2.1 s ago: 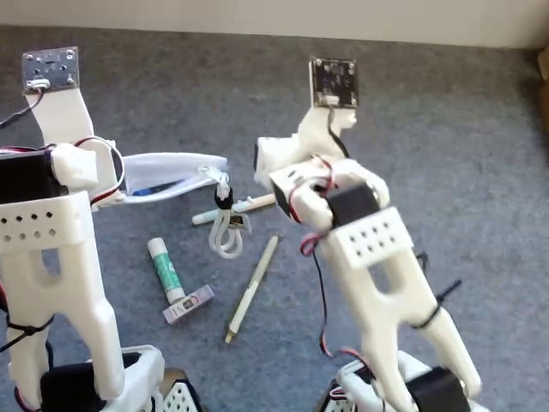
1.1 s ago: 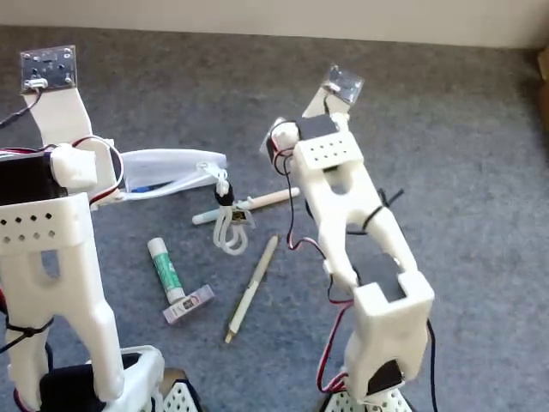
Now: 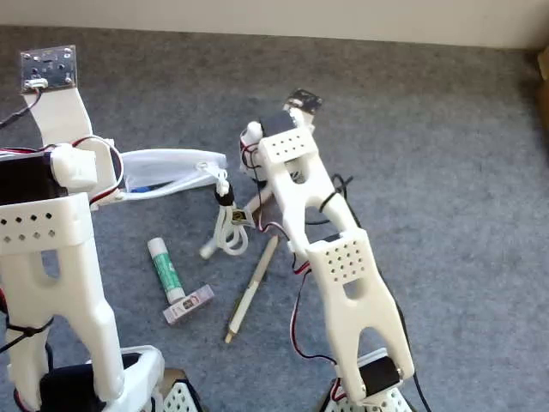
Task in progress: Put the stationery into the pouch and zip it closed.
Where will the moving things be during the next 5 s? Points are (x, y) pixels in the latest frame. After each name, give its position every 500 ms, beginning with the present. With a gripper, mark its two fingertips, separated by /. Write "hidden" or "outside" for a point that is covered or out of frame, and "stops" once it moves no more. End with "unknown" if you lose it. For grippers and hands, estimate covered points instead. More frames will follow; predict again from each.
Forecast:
pink and blue pen: (242, 217) (242, 214) (248, 214) (261, 209) (267, 214) (269, 220) (272, 225) (274, 232) (275, 240) (245, 225) (190, 166)
right gripper: (268, 185)/(276, 193) (260, 176)/(269, 182) (255, 172)/(265, 175) (261, 168)/(272, 170) (266, 167)/(278, 168) (265, 170)/(278, 171) (265, 174)/(277, 174) (263, 177)/(276, 176) (259, 181)/(273, 177) (224, 171)/(242, 164) (171, 113)/(194, 100)

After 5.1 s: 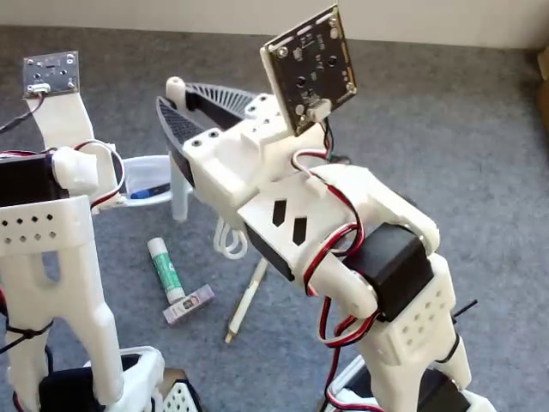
white mesh zipper pouch: (169, 179) (170, 181) (172, 183) (173, 185) (173, 186) (173, 186) (171, 186) (159, 183) (133, 179) (128, 179) (128, 179)
pink and blue pen: (178, 152) (181, 164) (184, 177) (187, 189) (179, 189) (172, 189) (164, 189) (155, 188) (133, 185) (128, 185) (128, 185)
left gripper: (106, 203)/(114, 201) (108, 204)/(116, 202) (110, 205)/(118, 203) (112, 206)/(119, 204) (112, 206)/(119, 204) (112, 206)/(119, 204) (109, 206)/(117, 204) (98, 205)/(106, 203) (77, 202)/(85, 200) (72, 202)/(80, 199) (72, 202)/(80, 199)
right gripper: (160, 99)/(184, 85) (160, 127)/(180, 114) (161, 155)/(175, 142) (162, 183)/(170, 171) (184, 167)/(191, 155) (207, 150)/(212, 138) (229, 147)/(235, 134) (252, 193)/(271, 180) (259, 223)/(285, 216) (261, 237)/(287, 235) (259, 244)/(284, 244)

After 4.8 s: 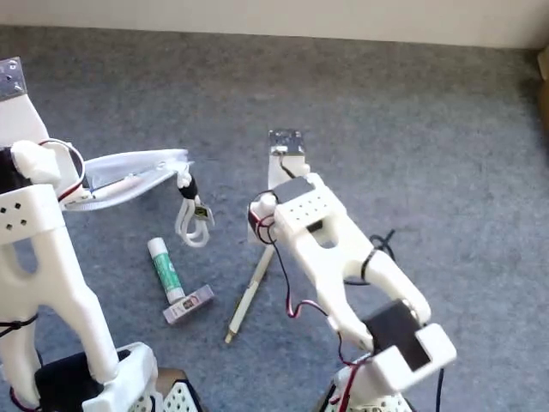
white mesh zipper pouch: (128, 179) (128, 179) (128, 179) (128, 179) (129, 178) (139, 177) (145, 176) stops
pink and blue pen: (128, 185) (128, 185) (128, 185) (128, 185) (128, 184) (135, 182) stops
cream and tan pen: (252, 289) (252, 290) (254, 291) (254, 289) (250, 283) (252, 278) (253, 270) (236, 253) (211, 218) (187, 149) (177, 135)
left gripper: (72, 202)/(80, 199) (72, 202)/(80, 199) (72, 202)/(80, 199) (72, 202)/(80, 199) (73, 201)/(81, 199) (84, 199)/(91, 197) (89, 198)/(97, 196) stops
right gripper: (259, 242)/(286, 242) (259, 247)/(283, 248) (260, 251)/(278, 253) (258, 248)/(270, 250) (252, 242)/(264, 243) (252, 234)/(264, 234) (252, 224)/(265, 223) (232, 206)/(247, 201) (202, 177)/(220, 167) (190, 120)/(209, 108) (178, 115)/(195, 103)

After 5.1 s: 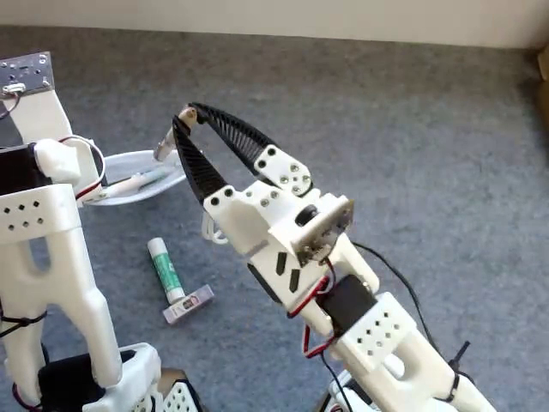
white mesh zipper pouch: (145, 176) (145, 176) (146, 178) (147, 179) (147, 179) (145, 179) (136, 178) (131, 176) stops
pink and blue pen: (139, 181) (139, 181) (139, 183) (140, 185) (140, 185) (138, 185) (130, 185) (125, 184) stops
cream and tan pen: (176, 135) (151, 153) (149, 174) (154, 178) (142, 182) (138, 182) (131, 183) (127, 182) stops
left gripper: (89, 198)/(97, 196) (89, 199)/(97, 196) (90, 200)/(98, 198) (92, 202)/(99, 199) (92, 202)/(99, 199) (90, 202)/(98, 199) (82, 201)/(89, 198) (76, 200)/(84, 197) stops
right gripper: (175, 117)/(191, 105) (136, 143)/(149, 130) (124, 170)/(135, 156) (131, 179)/(143, 160) (132, 179)/(150, 147) (123, 232)/(138, 198) (135, 244)/(150, 213) (147, 259)/(164, 231) (155, 273)/(175, 249) (157, 278)/(177, 261) (169, 271)/(185, 260)

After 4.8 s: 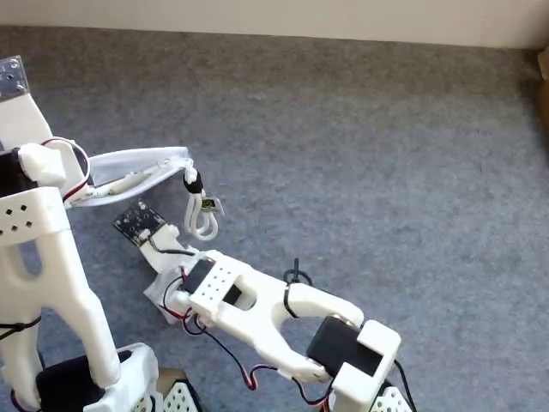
green and white glue stick: hidden (190, 256) (217, 260) (228, 270) hidden hidden hidden hidden (209, 257) (196, 226) (163, 183)
right gripper: (159, 276)/(177, 266) (185, 264)/(198, 251) (212, 268)/(224, 255) (219, 273)/(231, 260) (211, 265)/(223, 252) (208, 262)/(220, 249) (207, 277)/(219, 264) (201, 274)/(214, 260) (194, 257)/(209, 243) (170, 223)/(195, 209) (139, 177)/(169, 161)

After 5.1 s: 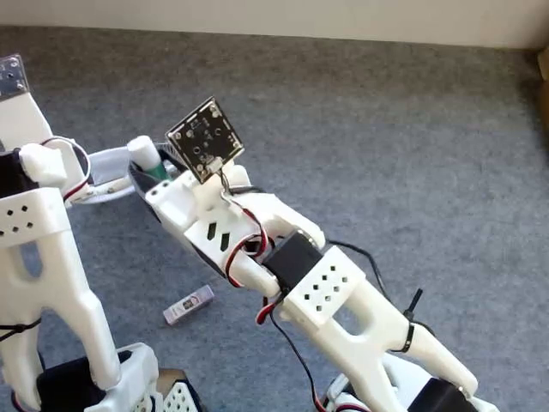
green and white glue stick: (155, 169) (130, 161) (122, 156) (118, 151) (123, 144) (129, 156) (149, 175) (150, 171) stops
right gripper: (130, 164)/(160, 146) (104, 154)/(135, 136) (97, 148)/(126, 130) (92, 141)/(120, 124) (97, 134)/(122, 116) (94, 146)/(116, 121) (101, 144)/(124, 113) (105, 142)/(128, 112) (124, 157)/(140, 135) (151, 185)/(164, 169) (171, 237)/(187, 221)

